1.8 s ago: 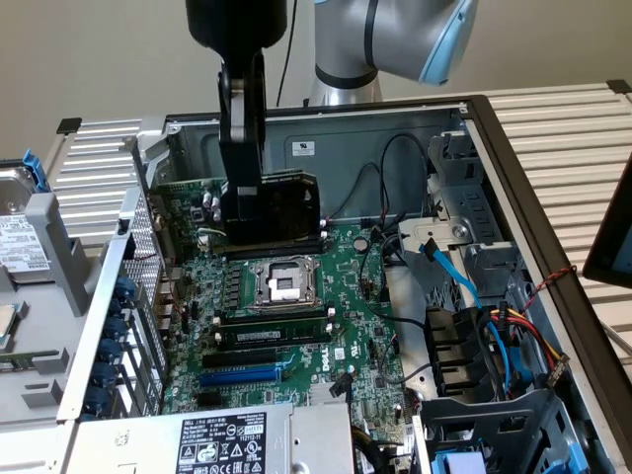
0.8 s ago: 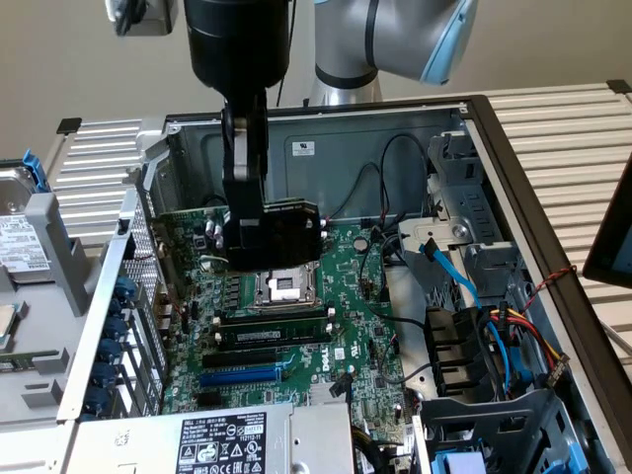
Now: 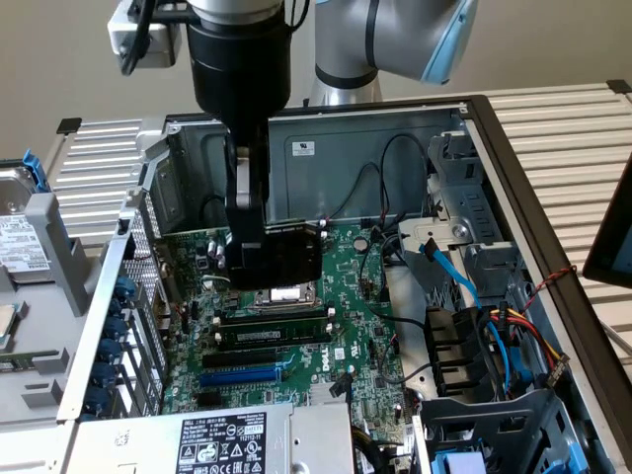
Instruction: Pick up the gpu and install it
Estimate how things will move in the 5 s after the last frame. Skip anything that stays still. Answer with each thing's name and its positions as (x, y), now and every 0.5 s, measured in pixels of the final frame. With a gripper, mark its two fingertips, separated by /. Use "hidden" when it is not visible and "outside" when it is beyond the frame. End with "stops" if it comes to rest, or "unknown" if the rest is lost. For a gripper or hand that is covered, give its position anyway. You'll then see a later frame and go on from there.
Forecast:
graphics card with black cooler: (240, 259) (241, 269) (241, 277) (241, 285) (242, 295) (241, 303) (239, 311) (235, 318) (233, 320) stops
gripper: (275, 259)/(272, 271) (276, 271)/(274, 283) (277, 280)/(275, 293) (278, 289)/(276, 302) (278, 298)/(276, 311) (279, 306)/(277, 320) (278, 314)/(276, 328) (273, 320)/(270, 334) (272, 325)/(269, 338) (269, 325)/(267, 339) (266, 326)/(264, 340)

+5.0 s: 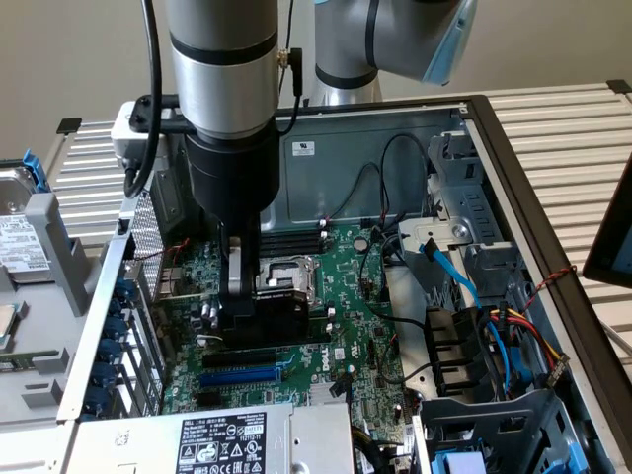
graphics card with black cooler: (229, 322) (229, 323) (228, 324) (228, 325) (228, 325) (228, 326) (228, 328) (228, 330) (227, 331) stops
gripper: (266, 326)/(264, 340) (265, 328)/(262, 342) (264, 329)/(262, 342) (264, 329)/(262, 343) (264, 330)/(262, 344) (265, 332)/(262, 346) (265, 334)/(263, 348) (264, 335)/(261, 349) (264, 338)/(261, 352) (264, 342)/(262, 356) (264, 344)/(262, 358)

